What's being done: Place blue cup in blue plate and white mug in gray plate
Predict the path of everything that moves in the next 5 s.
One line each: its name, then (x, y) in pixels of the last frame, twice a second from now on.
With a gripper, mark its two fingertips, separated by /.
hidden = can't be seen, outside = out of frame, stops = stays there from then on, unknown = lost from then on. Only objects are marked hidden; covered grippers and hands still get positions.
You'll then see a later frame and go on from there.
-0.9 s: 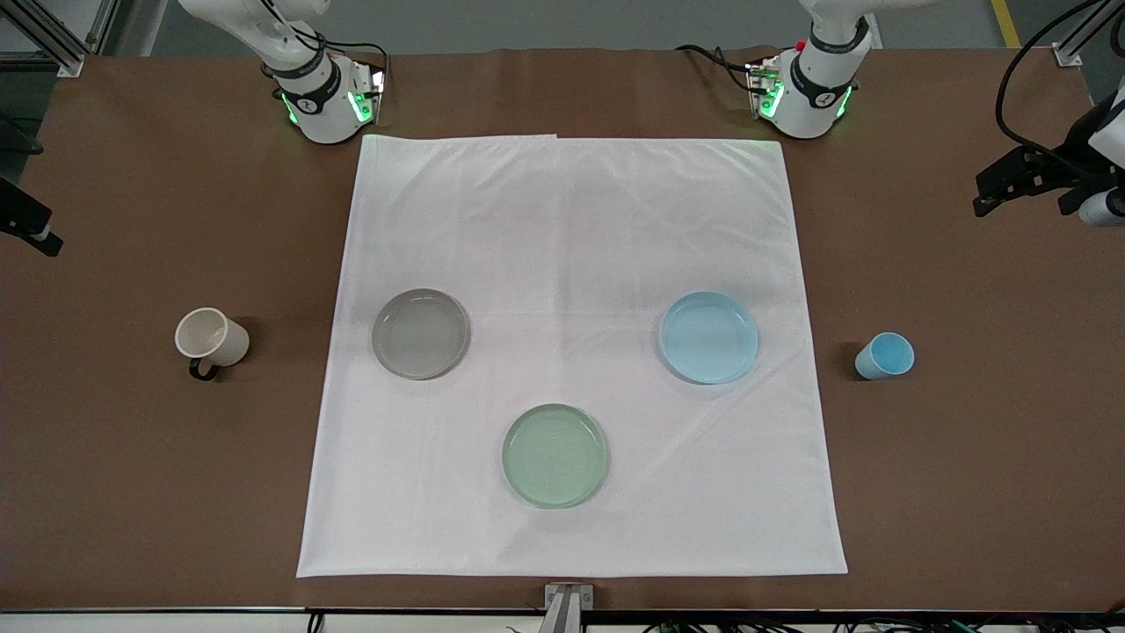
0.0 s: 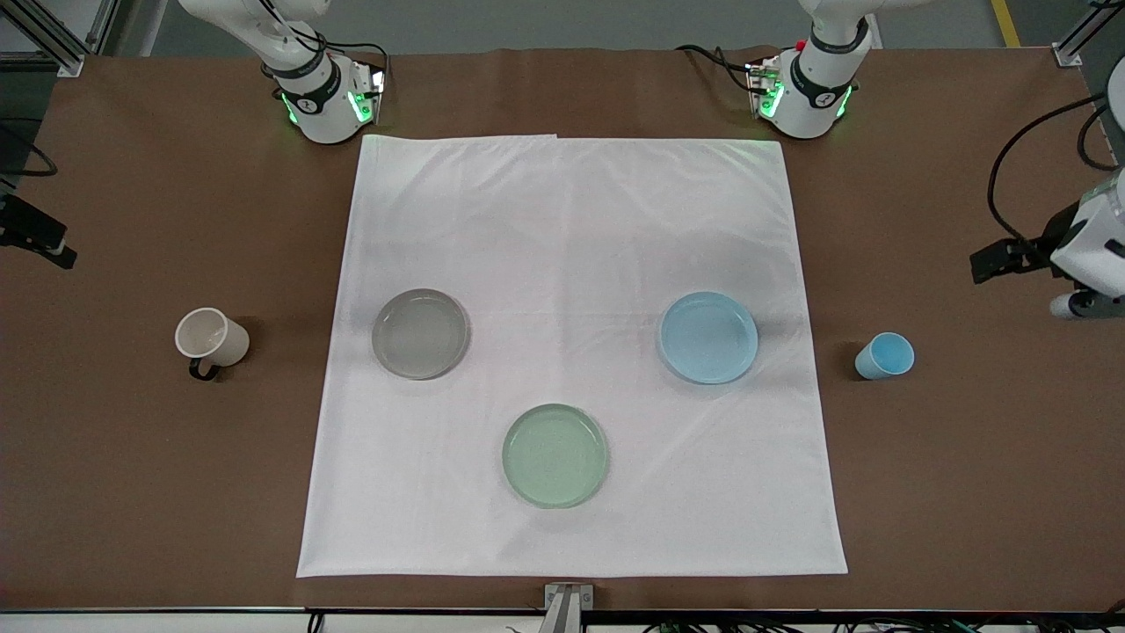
blue cup: (884, 355) (884, 355) (883, 355) (865, 353) (817, 342) (722, 332) (712, 332) stops
white mug with black handle: (211, 339) (211, 339) (211, 339) (211, 339) (211, 339) (211, 339) (208, 337) (264, 328) (320, 321) (366, 328) (407, 334)
robot's left gripper: (978, 276)/(1050, 270) (928, 344)/(980, 339) (892, 348)/(926, 345) (895, 356)/(900, 355) (839, 341)/(841, 341) (736, 331)/(738, 330) (732, 354)/(761, 343) (846, 338)/(909, 325) (928, 295)/(1002, 287) (953, 222)/(1029, 213) (949, 202)/(1024, 194)
robot's right gripper: outside/(69, 261) (50, 317)/(116, 319) (112, 379)/(163, 385) (152, 382)/(199, 386) (169, 369)/(212, 372) (183, 367)/(207, 369) (191, 368)/(201, 368) (195, 367)/(204, 366) (316, 355)/(327, 355) (372, 372)/(382, 372) (396, 367)/(406, 367)

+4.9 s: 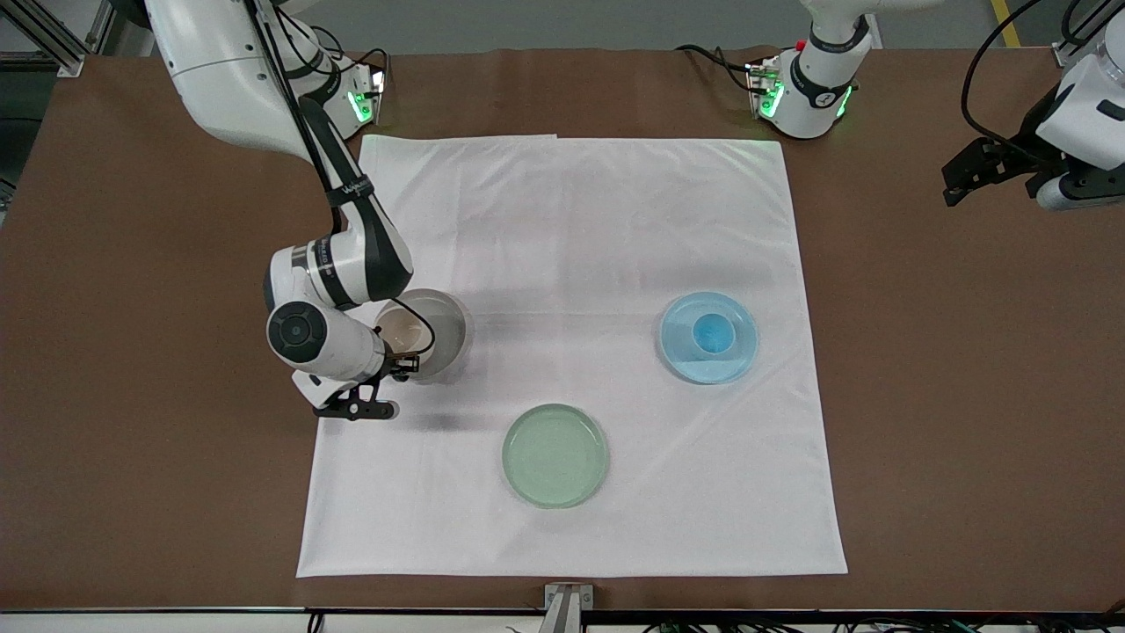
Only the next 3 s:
robot's right gripper: (393, 369)/(402, 369) (402, 364)/(412, 365) (380, 357)/(414, 357) (253, 286)/(309, 292) (115, 256)/(174, 258) (60, 256)/(128, 257) outside/(78, 252)

